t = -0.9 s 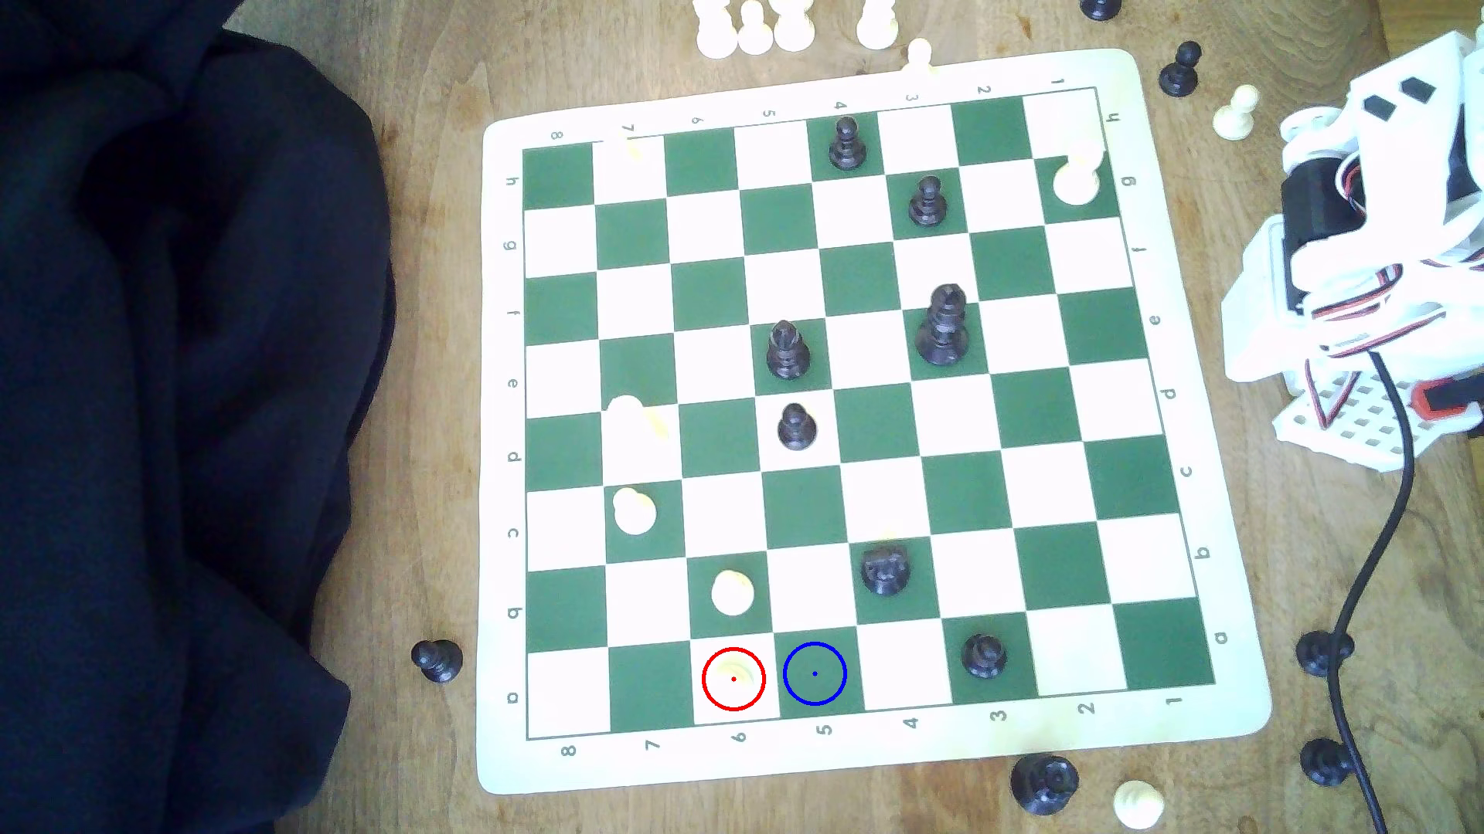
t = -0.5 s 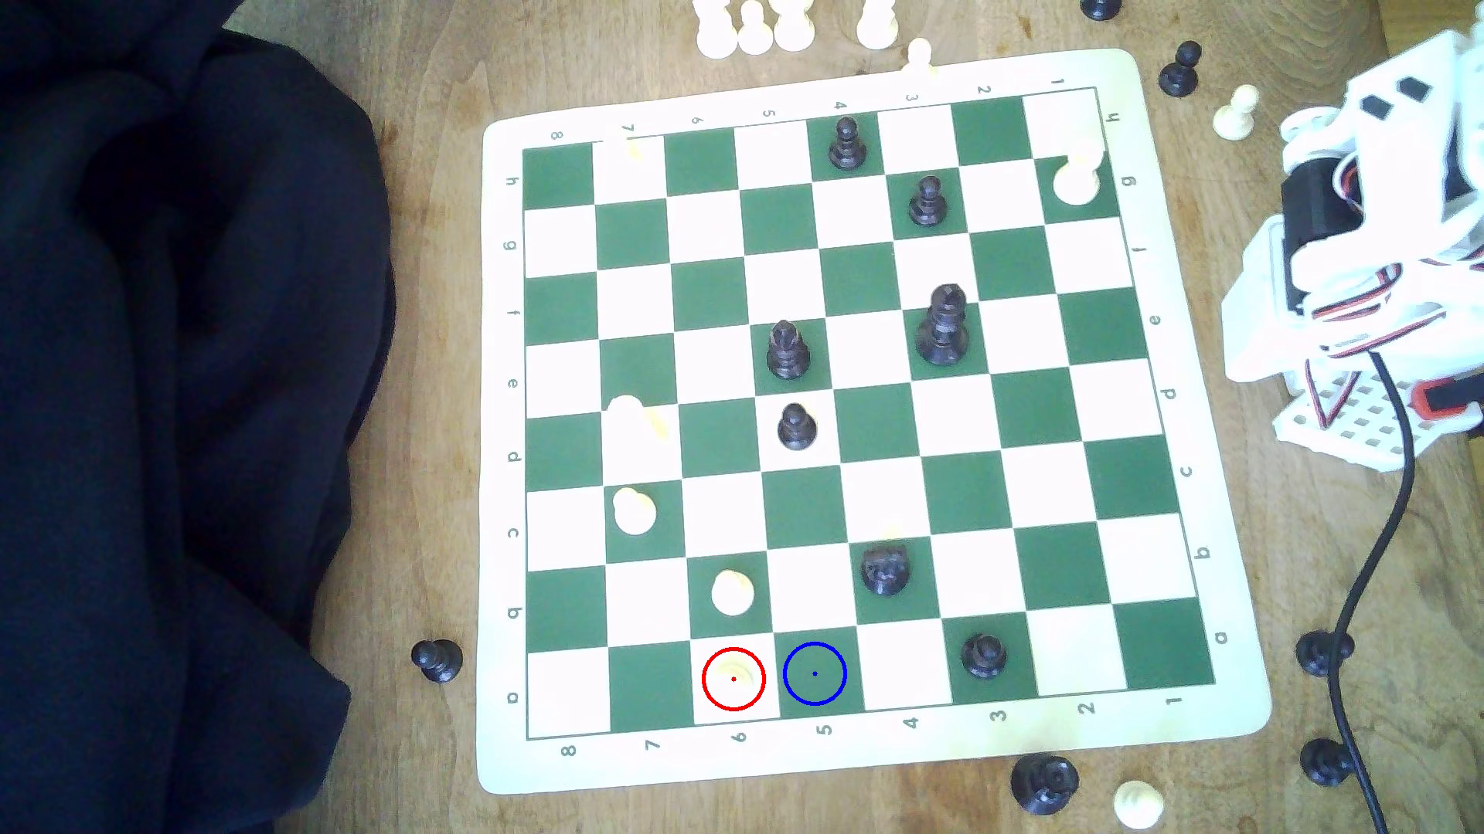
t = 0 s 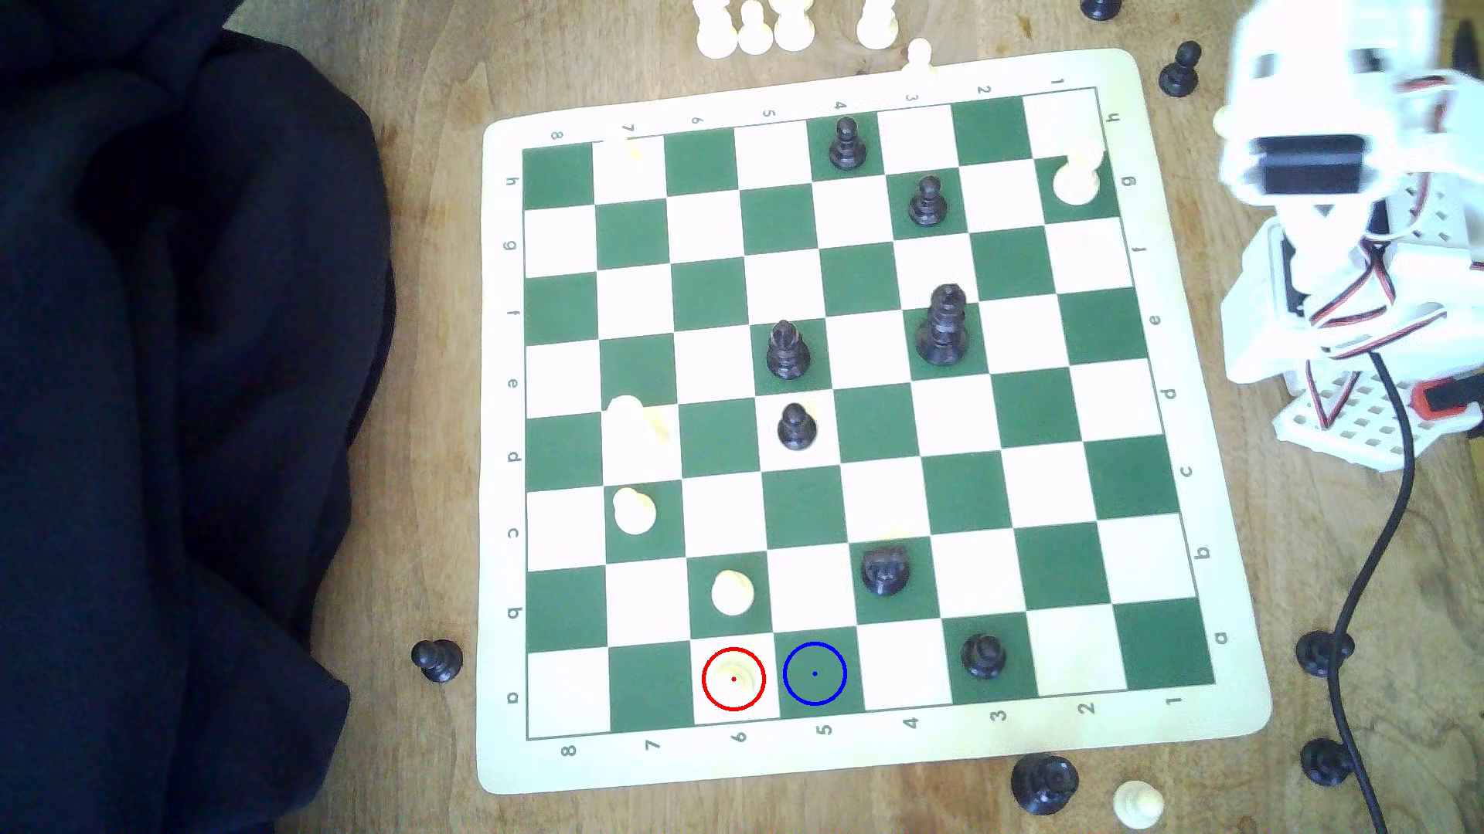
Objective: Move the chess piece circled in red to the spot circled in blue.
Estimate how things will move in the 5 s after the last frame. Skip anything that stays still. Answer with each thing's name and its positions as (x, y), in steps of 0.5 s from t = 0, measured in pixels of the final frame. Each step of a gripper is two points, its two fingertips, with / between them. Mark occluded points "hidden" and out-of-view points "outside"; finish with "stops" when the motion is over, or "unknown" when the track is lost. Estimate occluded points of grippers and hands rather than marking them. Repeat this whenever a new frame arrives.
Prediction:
gripper: outside (876, 177)/(876, 187) (887, 410)/(919, 478) (823, 549)/(856, 604) (752, 603)/(778, 645) (738, 645)/(763, 685) (719, 665)/(737, 694) (720, 679)/(735, 702) (706, 687)/(720, 708) (715, 683)/(723, 696) (770, 685)/(779, 698)

